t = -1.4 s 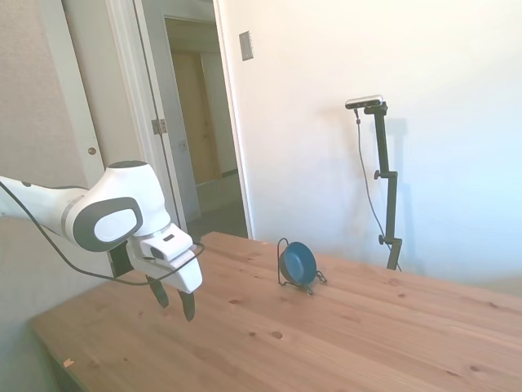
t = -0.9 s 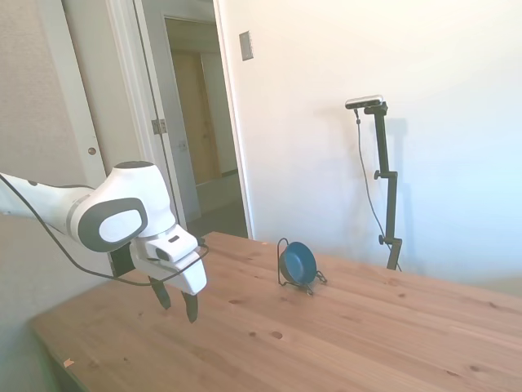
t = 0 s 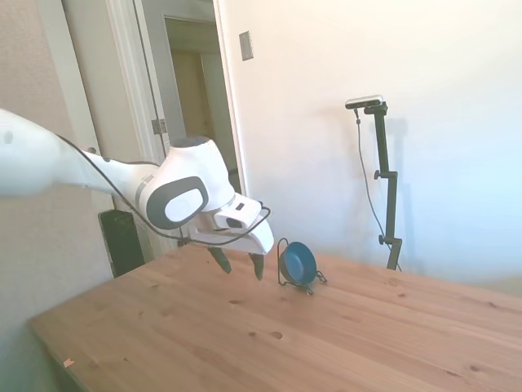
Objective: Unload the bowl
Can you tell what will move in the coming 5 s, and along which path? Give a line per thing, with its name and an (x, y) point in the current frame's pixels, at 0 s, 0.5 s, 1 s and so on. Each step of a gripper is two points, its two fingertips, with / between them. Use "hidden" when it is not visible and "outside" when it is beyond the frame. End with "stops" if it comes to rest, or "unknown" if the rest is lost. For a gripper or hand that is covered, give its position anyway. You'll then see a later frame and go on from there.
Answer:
gripper: (256, 278)/(228, 272) (280, 263)/(251, 259) (295, 257)/(266, 254) (294, 258)/(265, 255) (293, 260)/(264, 257) (299, 264)/(271, 260) (296, 262)/(268, 258) (294, 262)/(274, 259) (289, 261)/(279, 259) (281, 258)/(281, 258) (281, 245)/(281, 245)

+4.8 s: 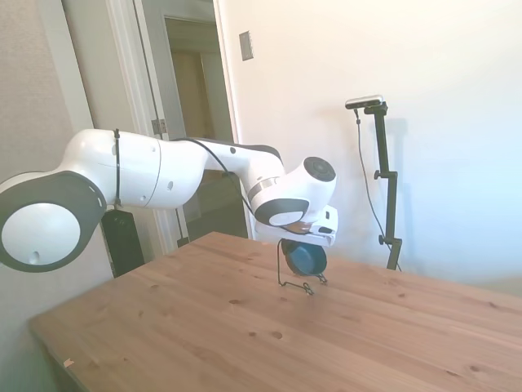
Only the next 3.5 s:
blue bowl: (306, 256) (276, 272) (246, 287) (239, 306) (232, 324) stops
gripper: (286, 252)/(286, 252) (265, 242)/(265, 242) (227, 281)/(227, 281) (212, 315)/(212, 315) (211, 319)/(209, 319) (217, 319)/(204, 317) (227, 300)/(203, 297) unknown

